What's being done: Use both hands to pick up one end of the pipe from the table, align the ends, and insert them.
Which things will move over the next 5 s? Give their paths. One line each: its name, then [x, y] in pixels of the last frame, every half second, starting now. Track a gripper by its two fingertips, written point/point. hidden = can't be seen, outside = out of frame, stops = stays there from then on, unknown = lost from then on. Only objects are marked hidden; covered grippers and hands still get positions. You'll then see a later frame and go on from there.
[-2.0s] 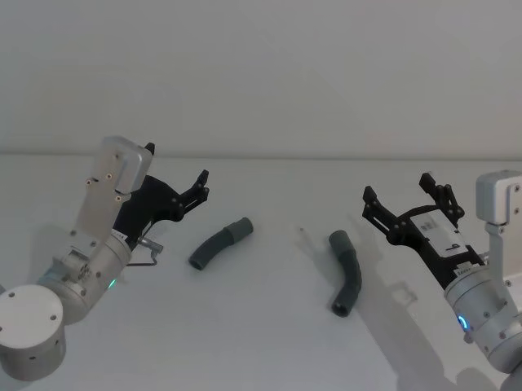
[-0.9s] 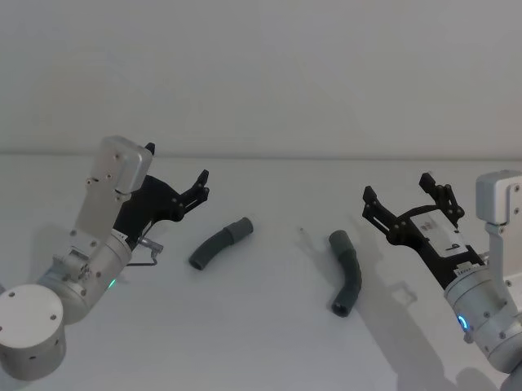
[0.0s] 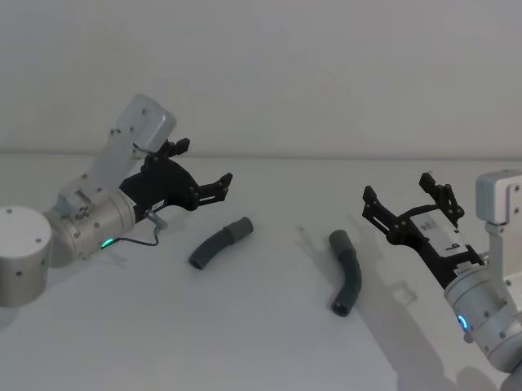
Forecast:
robot's left gripper: [191, 143]/[230, 178] [196, 163]/[231, 199] [206, 179]/[240, 213] [209, 192]/[242, 226] [213, 199]/[245, 234] [215, 205]/[246, 239] [217, 209]/[248, 242] [221, 214]/[248, 243] [228, 223]/[241, 236] stops
robot's right gripper: [368, 190]/[422, 176] [368, 190]/[422, 176] [368, 190]/[422, 176] [368, 190]/[422, 176] [368, 190]/[422, 176] [368, 190]/[422, 176] [368, 190]/[422, 176] [368, 190]/[422, 176] [368, 190]/[422, 176] [361, 197]/[415, 182] [343, 228]/[394, 212]

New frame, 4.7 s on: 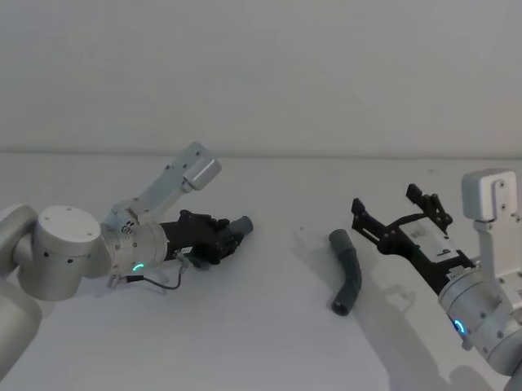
gray hose with white connector: [226, 237] [226, 237] [226, 237] [226, 237] [226, 237] [226, 237] [226, 237] [226, 237] [226, 235] [228, 224] [229, 213]
gray corrugated hose: [349, 272] [349, 272] [349, 272] [350, 272] [350, 272] [351, 272] [353, 272] [355, 271] [356, 267] [354, 259] [351, 250]
robot's left gripper: [229, 224]/[240, 235] [229, 224]/[240, 235] [229, 224]/[240, 235] [229, 224]/[240, 235] [229, 224]/[240, 235] [229, 224]/[240, 235] [229, 224]/[240, 235] [229, 224]/[240, 235] [229, 224]/[240, 235] [232, 218]/[243, 230] [234, 198]/[244, 211]
robot's right gripper: [354, 208]/[406, 192] [336, 240]/[386, 223] [330, 258]/[377, 238] [330, 273]/[376, 252] [329, 276]/[373, 255] [330, 274]/[374, 255] [331, 271]/[375, 254] [340, 267]/[366, 257] [347, 264]/[360, 259] [341, 255]/[355, 250] [336, 242]/[348, 234]

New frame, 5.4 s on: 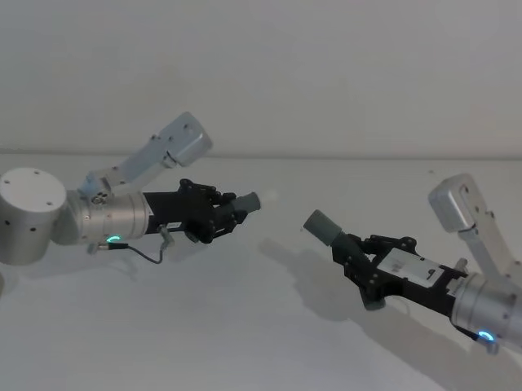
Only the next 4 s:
gray hose with white connector: [229, 211] [230, 218] [232, 225] [237, 233] [242, 236] [244, 237] [245, 236] [243, 240] [241, 246]
gray corrugated hose: [352, 257] [361, 271] [368, 278] [365, 282] [361, 278] [357, 274] [354, 271] [351, 270] [348, 273]
robot's left gripper: [236, 198]/[244, 213] [237, 205]/[242, 223] [240, 213]/[243, 232] [246, 221]/[248, 241] [249, 225]/[251, 245] [252, 223]/[254, 243] [252, 223]/[254, 243] [252, 227]/[254, 247] [251, 234]/[251, 254]
robot's right gripper: [336, 255]/[346, 244] [345, 269]/[353, 256] [350, 276]/[357, 263] [347, 280]/[354, 267] [343, 275]/[350, 262] [339, 273]/[346, 261] [335, 268]/[342, 256] [332, 265]/[340, 253] [329, 270]/[335, 256]

